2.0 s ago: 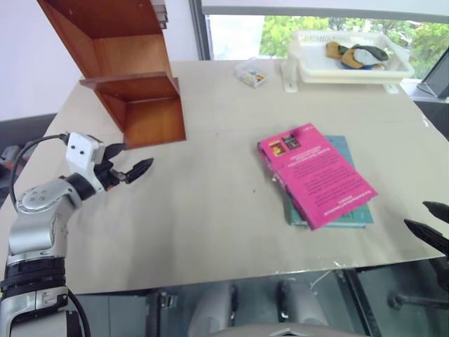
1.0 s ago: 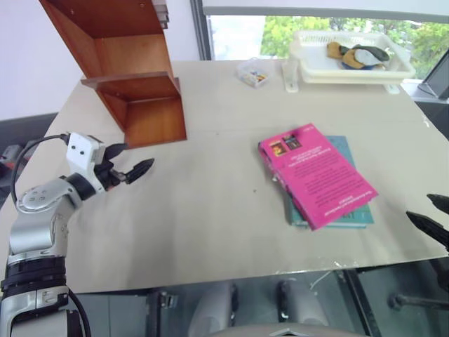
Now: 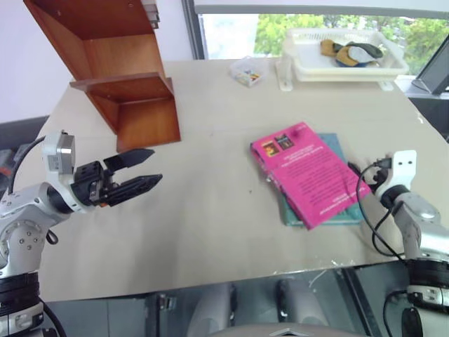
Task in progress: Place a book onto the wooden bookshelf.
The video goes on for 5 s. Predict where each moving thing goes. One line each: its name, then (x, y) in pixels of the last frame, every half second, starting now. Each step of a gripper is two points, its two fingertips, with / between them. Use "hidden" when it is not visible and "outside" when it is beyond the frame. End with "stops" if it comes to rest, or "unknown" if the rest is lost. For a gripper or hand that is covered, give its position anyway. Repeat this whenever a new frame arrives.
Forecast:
pink book: (307, 173) (282, 176) (257, 179) (243, 181) (248, 181) (253, 181) (255, 182) (261, 180) (254, 172) (249, 107) (260, 73)
teal book: (314, 178) (292, 180) (269, 183) (256, 185) (260, 185) (265, 185) (266, 185) (270, 184) stops
left gripper: (155, 151)/(163, 176) (160, 165)/(167, 181) (165, 179)/(172, 186) (182, 186)/(181, 190) (202, 184)/(203, 195) (223, 183)/(225, 201) (229, 180)/(230, 201) (236, 179)/(236, 197) (232, 178)/(232, 189) (237, 124)/(237, 131) (239, 94)/(245, 95)
right gripper: (347, 162)/(376, 160) (345, 164)/(373, 158) (342, 165)/(371, 156) (348, 175)/(375, 161) (359, 197)/(375, 174) (370, 219)/(375, 187) (368, 234)/(369, 190) (364, 231)/(367, 188) (367, 222)/(373, 183) (378, 198)/(384, 164) (398, 165)/(399, 130)

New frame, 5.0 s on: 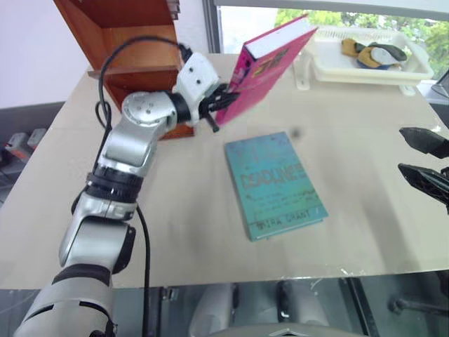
pink book: (260, 73) (270, 51) (173, 42) (125, 52) (126, 55) (132, 59) (129, 62) stops
teal book: (274, 183) (269, 183) (268, 181) (264, 181) (255, 180) (261, 181) stops
left gripper: (239, 94)/(245, 95) (243, 55)/(245, 48) (167, 46)/(168, 36) (119, 55)/(121, 44) (121, 62)/(121, 49) (135, 72)/(139, 41) (124, 80)/(130, 33) (111, 83)/(120, 31) (98, 85)/(109, 30) (110, 88)/(117, 31) (120, 86)/(121, 31)
right gripper: (398, 165)/(399, 130) (392, 157)/(394, 125) (398, 142)/(400, 112) (386, 136)/(385, 106) (384, 137)/(384, 107) (381, 138)/(381, 109) (380, 137)/(381, 108) (381, 135)/(382, 106) (382, 133)/(382, 103) stops

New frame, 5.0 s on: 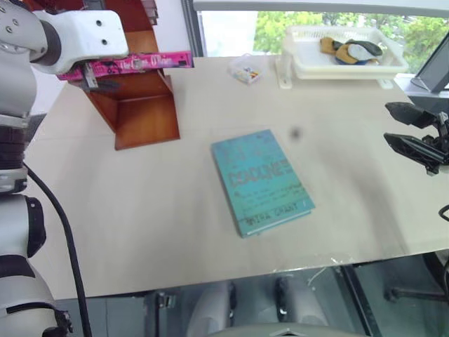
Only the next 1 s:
left gripper: (120, 86)/(121, 31) (133, 61)/(128, 5) (182, 84)/(165, 28)
right gripper: (384, 134)/(385, 105) (390, 134)/(391, 104) (394, 133)/(394, 103)

